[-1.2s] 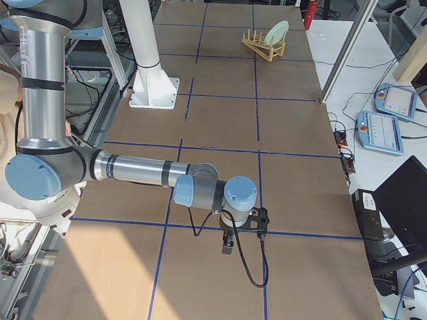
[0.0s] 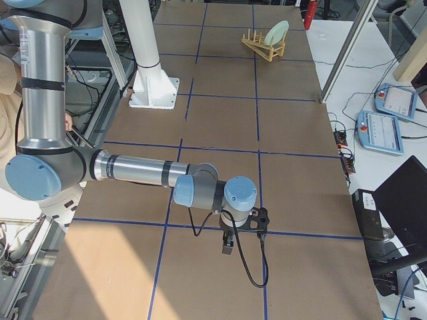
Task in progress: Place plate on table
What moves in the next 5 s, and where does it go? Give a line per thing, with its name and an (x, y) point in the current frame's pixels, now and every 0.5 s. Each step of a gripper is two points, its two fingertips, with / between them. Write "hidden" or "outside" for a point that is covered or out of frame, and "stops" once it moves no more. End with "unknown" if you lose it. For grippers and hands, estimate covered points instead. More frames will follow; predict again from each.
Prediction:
pale green plate: (276, 33) (276, 33) (276, 33) (276, 33) (276, 33) (277, 31) (278, 28) (272, 35) (263, 45) (254, 55) (234, 68)
right gripper: outside outside outside (277, 18)/(287, 13) (280, 20)/(289, 17) (284, 20)/(290, 17) (287, 17)/(290, 16) (282, 28)/(283, 26) (273, 42)/(275, 41) (265, 57)/(266, 55) (243, 75)/(244, 73)

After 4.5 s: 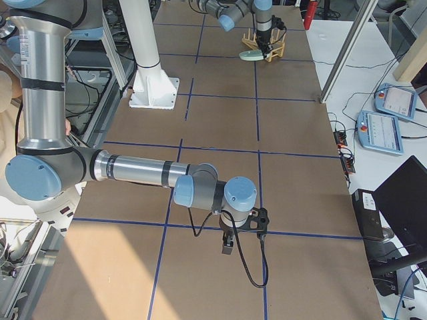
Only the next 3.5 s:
pale green plate: (254, 55) (234, 68) (230, 70) (228, 71) stops
right gripper: (265, 57)/(266, 55) (243, 75)/(244, 73) (243, 72)/(243, 70) (244, 68)/(245, 64) (246, 65)/(246, 61) outside outside outside

